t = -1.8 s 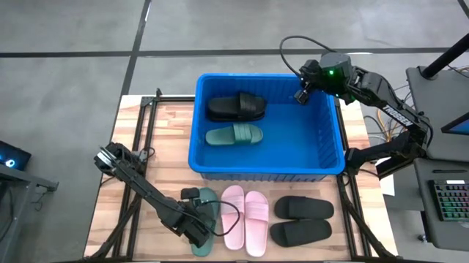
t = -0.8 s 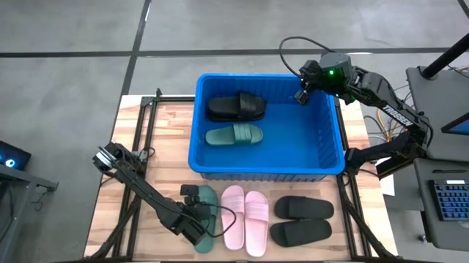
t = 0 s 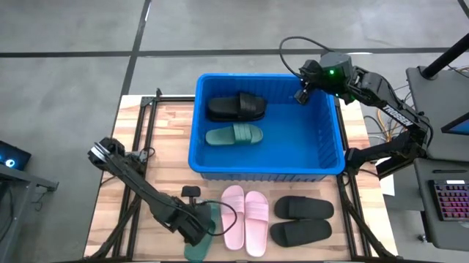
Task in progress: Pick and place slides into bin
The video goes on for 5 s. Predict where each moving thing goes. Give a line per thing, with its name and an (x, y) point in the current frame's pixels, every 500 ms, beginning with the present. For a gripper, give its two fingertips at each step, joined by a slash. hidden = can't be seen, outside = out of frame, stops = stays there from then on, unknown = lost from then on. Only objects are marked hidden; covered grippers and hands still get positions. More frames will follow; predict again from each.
green slide sandal: (203, 229) (203, 216) (214, 177) (225, 139) (230, 123) (237, 131) (237, 143) (236, 151) (235, 154) (231, 157) (233, 158)
robot's left gripper: (204, 217)/(204, 217) (201, 199)/(201, 199) (212, 159)/(212, 159) (225, 121)/(225, 121) (229, 101)/(229, 101) (243, 109)/(243, 109) (245, 128)/(245, 128) (251, 138)/(251, 138) (244, 145)/(244, 145) (242, 150)/(242, 150) (243, 149)/(240, 152)
robot's right gripper: (296, 74)/(298, 70) (296, 73)/(298, 70) (296, 72)/(299, 69) (304, 59)/(307, 56) (305, 57)/(308, 54) (305, 56)/(309, 54) (305, 56)/(308, 54) (308, 55)/(311, 52) (312, 51)/(316, 49) stops

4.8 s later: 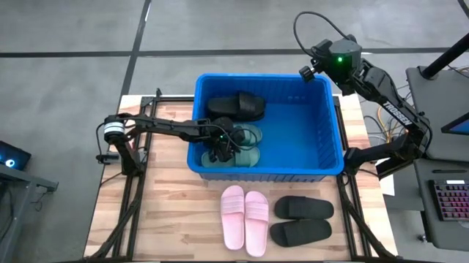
green slide sandal: (231, 158) (235, 157) (239, 157) (243, 156) (243, 156) (243, 156) (242, 157) (237, 157) (233, 156) stops
robot's left gripper: (242, 150)/(241, 151) (246, 145)/(240, 152) (244, 140)/(238, 149) (247, 142)/(241, 150) (248, 142)/(242, 149) (249, 144)/(245, 148) (248, 145)/(248, 145) (243, 145)/(243, 145) (237, 148)/(237, 148) (233, 147)/(233, 147) (233, 146)/(231, 148)

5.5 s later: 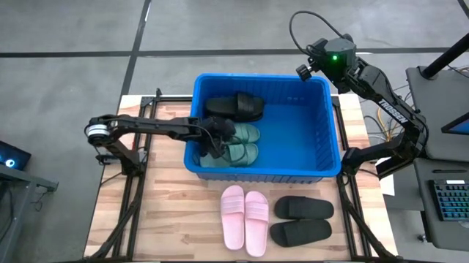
robot's left gripper: (232, 140)/(227, 144) (225, 111)/(224, 118) (203, 90)/(209, 97) (186, 97)/(188, 103) (168, 110)/(168, 110) (151, 118)/(151, 118) (162, 124)/(162, 124) (165, 125)/(165, 125) stops
robot's right gripper: (311, 49)/(315, 47) (311, 49)/(315, 47) (311, 51)/(314, 49) (299, 65)/(301, 63) (274, 81)/(275, 79) (260, 88)/(262, 85) (257, 108)/(258, 105) (244, 136)/(243, 127) (233, 181)/(232, 172) (240, 206)/(239, 196) (231, 213)/(229, 202)

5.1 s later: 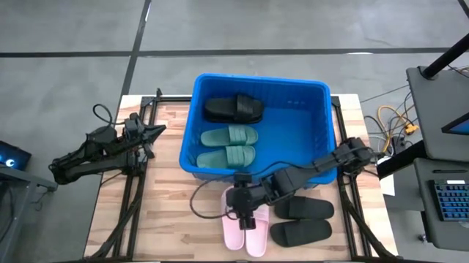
pink slide sandal: (233, 217) (233, 217) (233, 217) (233, 217) (233, 217) (234, 213) (237, 195) (240, 177) (246, 157) (257, 135) (269, 112)
robot's right gripper: (230, 211)/(229, 199) (235, 211)/(234, 200) (235, 221)/(233, 212) (235, 212)/(234, 204) (237, 211)/(237, 205) (237, 208)/(237, 207) (233, 207)/(233, 207) (232, 182)/(232, 182) (265, 128)/(265, 128) (277, 98)/(277, 98) (277, 93)/(277, 93)

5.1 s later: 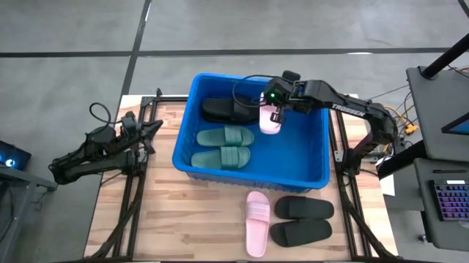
pink slide sandal: (271, 107) (273, 118) (271, 126) (270, 128) stops
robot's right gripper: (277, 96)/(277, 96) (276, 110)/(276, 110) (274, 118)/(274, 118) (274, 119)/(274, 119) (273, 116)/(273, 116) (274, 114)/(274, 114) (273, 116)/(275, 113) (274, 123)/(277, 116) (272, 126)/(275, 119) (272, 122)/(275, 115) (268, 100)/(272, 93)

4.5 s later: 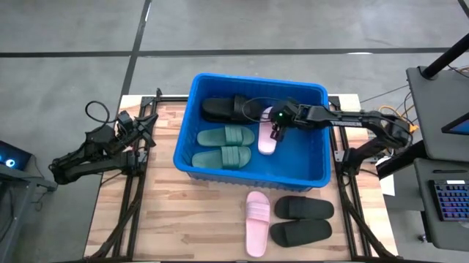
pink slide sandal: (256, 223) (256, 223) (256, 223) (256, 223) (256, 223) (256, 223) (256, 223) (257, 223) (257, 223) (241, 216) (239, 165)
robot's right gripper: (272, 122)/(275, 115) (268, 100)/(272, 93) (269, 119)/(270, 109) (260, 151)/(263, 141) (251, 194)/(254, 186) (257, 221)/(260, 210) (258, 224)/(260, 213) (259, 220)/(261, 212) (260, 215)/(260, 214) (239, 204)/(239, 204) (247, 149)/(247, 149)

